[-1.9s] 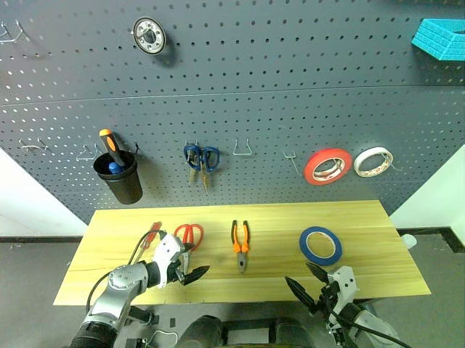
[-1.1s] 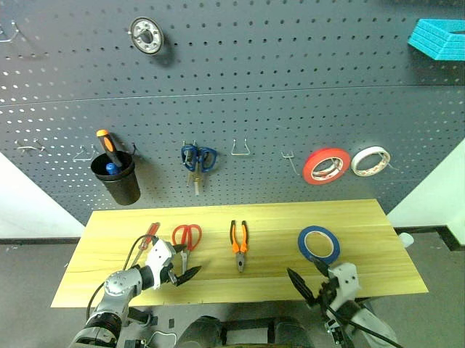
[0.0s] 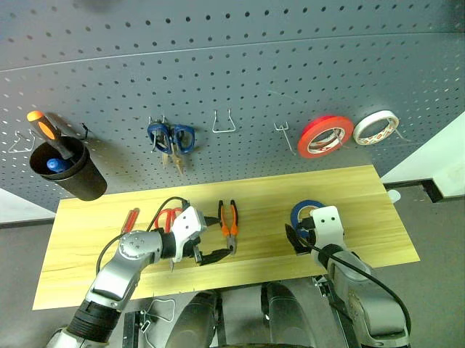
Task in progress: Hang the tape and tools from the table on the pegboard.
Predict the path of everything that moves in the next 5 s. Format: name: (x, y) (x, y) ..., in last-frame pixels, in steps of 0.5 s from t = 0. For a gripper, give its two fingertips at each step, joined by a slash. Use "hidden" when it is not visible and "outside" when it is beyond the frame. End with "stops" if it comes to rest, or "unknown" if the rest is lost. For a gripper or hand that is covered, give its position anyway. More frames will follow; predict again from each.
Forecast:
blue tape roll: (311, 220) (315, 214) (317, 210) (317, 210) (317, 210) (323, 200) (328, 177) (333, 154) (317, 150) (306, 152) (311, 151)
orange and black pliers: (229, 226) (229, 220) (230, 217) stops
red-handled scissors: (171, 233) (169, 227) (169, 223) stops
left gripper: (221, 220)/(232, 250) (212, 231)/(227, 258) (208, 233)/(222, 261) (207, 232)/(222, 261) (206, 228)/(221, 257) (206, 223)/(221, 251) (207, 218)/(222, 246) (208, 214)/(223, 241) (209, 211)/(225, 237) (215, 205)/(231, 239) (209, 184)/(227, 221)
right gripper: (285, 223)/(308, 217) (283, 223)/(305, 216) (282, 219)/(304, 212) (287, 217)/(306, 212) (292, 216)/(305, 212) (300, 207)/(308, 204) (303, 187)/(315, 182) (306, 166)/(321, 160) (291, 160)/(306, 155) (282, 162)/(296, 157) (285, 161)/(300, 157)

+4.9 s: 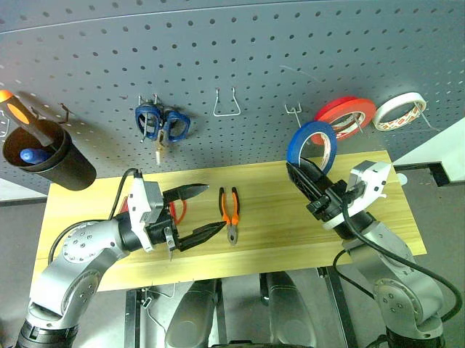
blue tape roll: (312, 152) (307, 145) (299, 139) (295, 137) (291, 136) (292, 136) (293, 135) (293, 134) (294, 133) stops
left gripper: (209, 186)/(227, 223) (209, 178)/(227, 214) (209, 178)/(227, 214) (208, 183)/(226, 218) (192, 209)/(208, 243) (170, 220)/(190, 251) (167, 225)/(188, 254) stops
right gripper: (286, 162)/(301, 158) (282, 156)/(295, 152) (266, 159)/(289, 152) (259, 175)/(287, 165) (248, 223)/(278, 213) (230, 213)/(256, 207) (221, 211)/(248, 204) (217, 211)/(245, 202) (210, 215)/(239, 204) (205, 214)/(235, 201) (208, 213)/(237, 201)

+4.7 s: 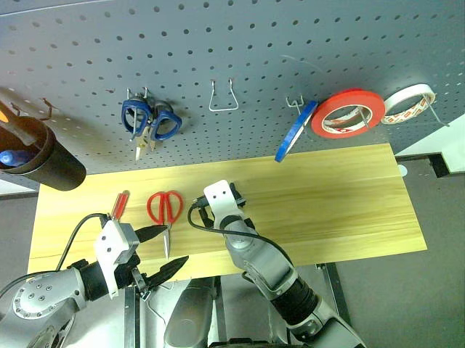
orange and black pliers: (227, 212) (227, 211) (227, 210) (228, 211) (227, 211) (226, 212) (227, 214) (229, 216) (247, 214) (270, 210) (273, 206)
left gripper: (168, 226)/(189, 256) (168, 225)/(189, 256) (169, 225)/(190, 255) (169, 226)/(190, 256) (169, 226)/(190, 256) (169, 226)/(190, 257) (171, 224)/(191, 254) (172, 221)/(193, 252) (175, 215)/(195, 246) (178, 210)/(198, 241) (180, 196)/(200, 227)
right gripper: (204, 212)/(234, 199) (210, 214)/(238, 202) (216, 215)/(243, 205) (217, 215)/(241, 206) (218, 215)/(238, 208) (219, 215)/(236, 209) (220, 216)/(237, 210) (221, 217)/(238, 212) (238, 216)/(256, 209) (259, 214)/(279, 204) (259, 207)/(280, 191)

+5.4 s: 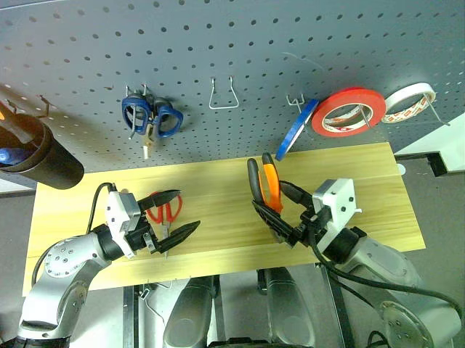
blue tape roll: (296, 130) (294, 135) (290, 139) (290, 139) (288, 139) (281, 138) (280, 137) (280, 137) (280, 137) hidden (272, 133)
orange and black pliers: (268, 196) (266, 181) (275, 157) (273, 77) (251, 50) (242, 62) (238, 54) (227, 49) (230, 44) (236, 35) (190, 62)
left gripper: (181, 191)/(201, 221) (177, 175)/(199, 204) (147, 165)/(171, 199) (137, 164)/(161, 194) (141, 167)/(165, 195) (143, 166)/(167, 194) (145, 167)/(169, 195) (146, 167)/(170, 195) (144, 169)/(169, 197) (142, 171)/(168, 200) (142, 171)/(169, 201)
right gripper: (252, 201)/(278, 181) (251, 191)/(278, 167) (260, 170)/(288, 146) (252, 90)/(291, 67) (228, 54)/(272, 38) (220, 64)/(259, 51) (217, 57)/(256, 43) (206, 50)/(247, 36) (208, 45)/(251, 29) (210, 33)/(259, 14) (172, 68)/(207, 51)

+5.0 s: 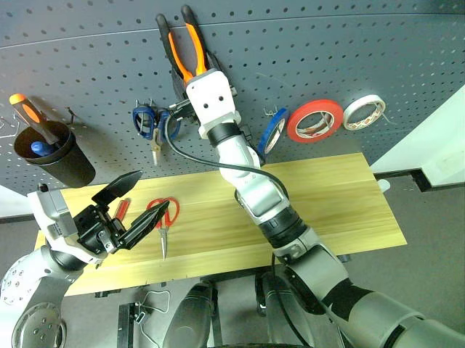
orange and black pliers: (190, 62) (190, 62) (186, 57) (185, 58) (185, 58) (185, 58) (187, 60) (197, 73) (203, 88) (206, 97) (207, 99)
left gripper: (142, 171)/(169, 201) (145, 172)/(171, 201) (148, 169)/(174, 199) (148, 169)/(174, 198) (148, 169)/(174, 198) (149, 170)/(175, 198) (150, 169)/(175, 198) (149, 168)/(175, 196) (151, 169)/(177, 197) (152, 169)/(178, 197) (158, 169)/(182, 197)
right gripper: (172, 68)/(207, 51) (172, 67)/(208, 50) (168, 62)/(203, 46) (162, 62)/(204, 42) (156, 61)/(204, 39) (155, 61)/(204, 38) (159, 62)/(205, 41) (177, 74)/(212, 58) (184, 89)/(218, 74) (185, 98)/(225, 81) (197, 120)/(235, 104)

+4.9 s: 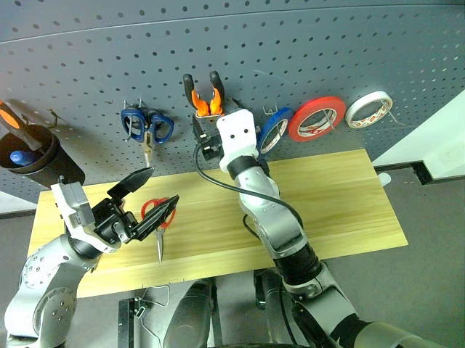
blue tape roll: (275, 131) (280, 134) (278, 137) (271, 139) stops
orange and black pliers: (206, 99) (208, 99) (211, 100) (217, 104) (217, 107) (216, 107) (215, 108) (214, 109) stops
red-handled scissors: (159, 225) (160, 225) (162, 225) (165, 225) (166, 226) (165, 227) (165, 227) (165, 228) (166, 228) (167, 228) (170, 225)
left gripper: (155, 167)/(179, 195) (169, 177)/(192, 205) (172, 193)/(196, 213) (157, 211)/(184, 214) (145, 219)/(176, 218) (145, 229)/(178, 229) (147, 231)/(179, 231) (149, 231)/(180, 231) (151, 231)/(181, 231) (158, 231)/(179, 232) (166, 231)/(175, 232)
right gripper: (193, 114)/(232, 98) (213, 144)/(248, 127) (243, 175)/(275, 159) (271, 195)/(301, 180) (274, 200)/(304, 184) (276, 202)/(307, 187) (272, 219)/(300, 200) (267, 239)/(291, 216) (262, 256)/(283, 229) (260, 257)/(282, 229) (259, 255)/(280, 226)

